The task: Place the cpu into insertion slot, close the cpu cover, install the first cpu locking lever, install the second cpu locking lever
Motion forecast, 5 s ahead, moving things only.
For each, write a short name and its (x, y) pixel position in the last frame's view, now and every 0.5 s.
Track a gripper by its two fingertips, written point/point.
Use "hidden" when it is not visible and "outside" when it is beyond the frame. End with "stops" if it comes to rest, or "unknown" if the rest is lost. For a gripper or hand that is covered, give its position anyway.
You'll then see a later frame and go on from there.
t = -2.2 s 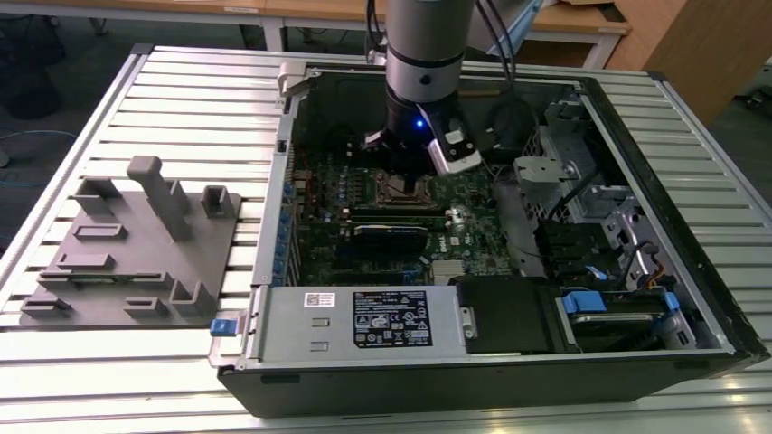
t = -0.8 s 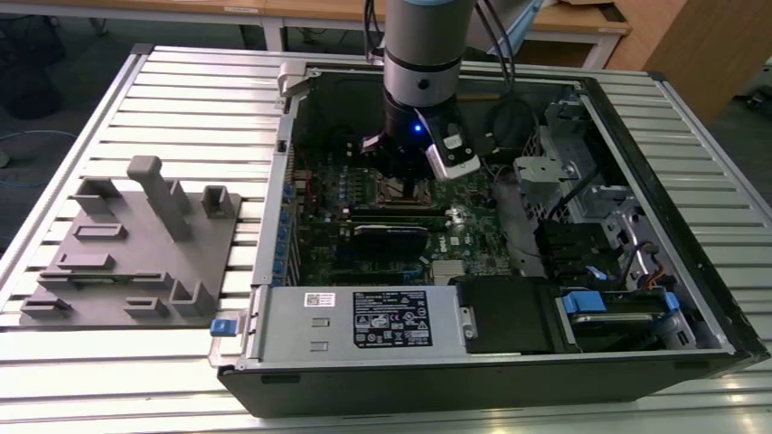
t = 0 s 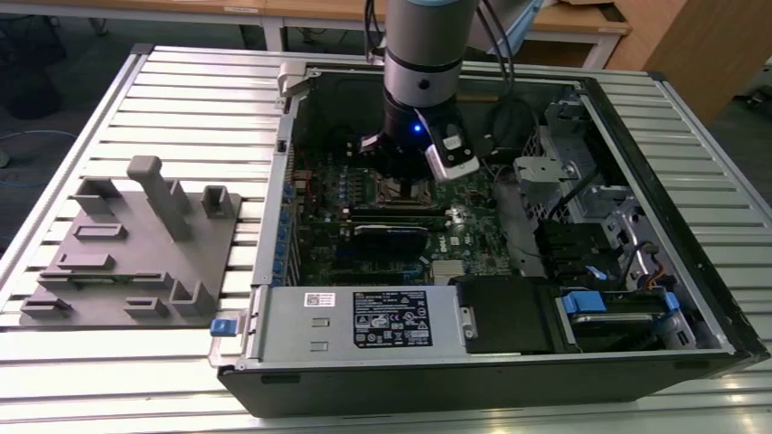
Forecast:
gripper: (406, 201)/(406, 201) (405, 201)/(405, 201) (403, 202)/(403, 202) (400, 203)/(399, 203) (399, 204)/(398, 204) (398, 204)/(398, 204) (396, 206)/(396, 206) (394, 208)/(394, 208) (392, 208)/(392, 208) (388, 208)/(388, 208) (385, 209)/(384, 209)

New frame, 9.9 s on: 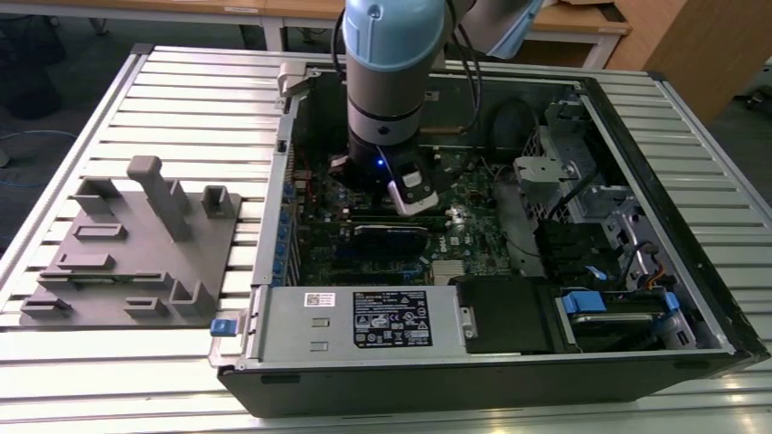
gripper: (379, 210)/(379, 210) (379, 210)/(378, 210) (378, 211)/(378, 211) (378, 212)/(378, 212) (377, 212)/(376, 212) (376, 211)/(376, 211) (377, 207)/(376, 207) (377, 201)/(377, 201) (377, 201)/(377, 201) (380, 201)/(379, 201) (391, 200)/(391, 200)

